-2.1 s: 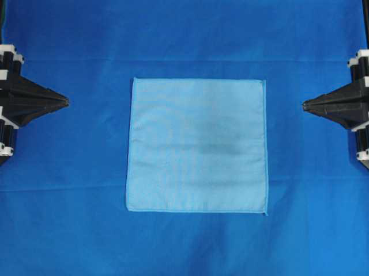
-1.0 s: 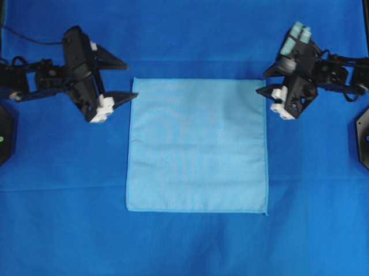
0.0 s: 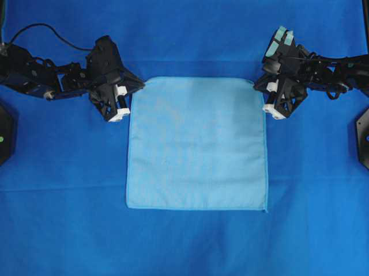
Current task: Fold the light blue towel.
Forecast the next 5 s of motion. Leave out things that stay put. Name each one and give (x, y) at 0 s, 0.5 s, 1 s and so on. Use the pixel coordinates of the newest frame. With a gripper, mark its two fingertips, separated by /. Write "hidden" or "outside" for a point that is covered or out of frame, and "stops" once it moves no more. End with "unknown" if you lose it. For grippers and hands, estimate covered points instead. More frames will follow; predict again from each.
light blue towel: (198, 144) (198, 145) (198, 145) (198, 160) (198, 171) (198, 171) (198, 171) (198, 171) (198, 171) (198, 170) (197, 166)
robot's left gripper: (140, 84)/(141, 88) (138, 78)/(140, 82) (138, 85)/(139, 90) (138, 142)/(137, 147) (139, 187)/(138, 192) (143, 190)/(141, 196) (145, 175)/(136, 207) (143, 131)/(142, 161) (141, 122)/(141, 151) (137, 135)/(137, 144) (135, 137)/(134, 142)
robot's right gripper: (255, 89)/(259, 80) (258, 82)/(262, 72) (259, 86)/(264, 76) (260, 139)/(263, 128) (261, 185)/(263, 174) (256, 191)/(258, 179) (256, 201)/(258, 168) (255, 151)/(264, 122) (255, 147)/(265, 120) (256, 142)/(263, 126) (257, 137)/(261, 128)

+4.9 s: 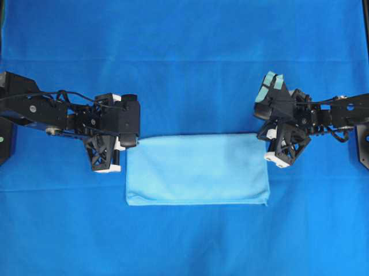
light blue towel: (197, 170) (195, 152) (196, 127) (215, 118) (219, 116) (245, 121) (266, 126) (239, 133) (220, 135) (214, 135) (208, 136)
robot's left gripper: (135, 138)/(135, 143) (131, 129)/(131, 135) (127, 124)/(127, 130) (168, 163)/(167, 170) (217, 181)/(215, 188) (259, 190)/(257, 197) (284, 193)/(282, 200) (211, 192)/(210, 198) (191, 191)/(190, 197) (201, 181)/(194, 219) (179, 174)/(172, 212)
robot's right gripper: (258, 139)/(261, 130) (263, 125)/(267, 115) (268, 113)/(272, 103) (256, 57)/(263, 47) (211, 30)/(217, 20) (246, 40)/(253, 29) (263, 51)/(269, 42) (206, 61)/(211, 51) (195, 63)/(200, 53) (186, 73)/(198, 45) (196, 90)/(204, 59)

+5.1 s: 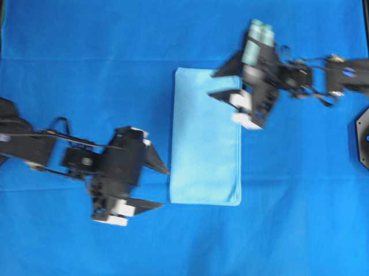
light blue towel: (206, 137) (206, 137) (206, 137) (206, 137) (206, 137) (206, 135) (206, 133) (207, 131) (207, 125) (208, 136) (208, 150)
robot's left gripper: (172, 171)/(163, 209) (124, 122)/(116, 163) (109, 110)/(102, 151) (139, 85)/(140, 123) (167, 60)/(177, 92) (173, 56)/(184, 84) (177, 77)/(179, 81) (173, 72)/(175, 76) (173, 65)/(174, 69) (176, 92)/(176, 97) (172, 153)/(171, 158)
robot's right gripper: (203, 100)/(210, 68) (261, 119)/(264, 83) (275, 126)/(276, 90) (262, 96)/(270, 64) (234, 85)/(247, 59) (230, 86)/(243, 63) (234, 79)/(239, 69) (233, 72)/(238, 62) (233, 65)/(239, 55) (237, 89)/(242, 78) (240, 144)/(243, 132)

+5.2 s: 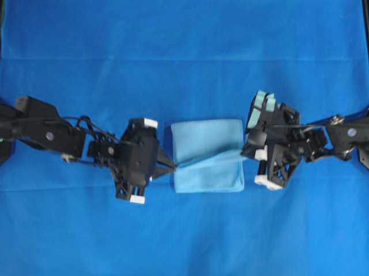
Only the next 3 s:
robot's left gripper: (174, 167)/(173, 172) (174, 170)/(173, 175) (177, 161)/(172, 185) (159, 152)/(153, 178) (101, 132)/(94, 161) (54, 105)/(50, 134) (50, 102)/(47, 130)
robot's right gripper: (242, 157)/(245, 145) (237, 163)/(240, 151) (231, 181)/(237, 150) (247, 177)/(253, 142) (289, 144)/(292, 105) (324, 117)/(329, 79) (317, 114)/(323, 80)

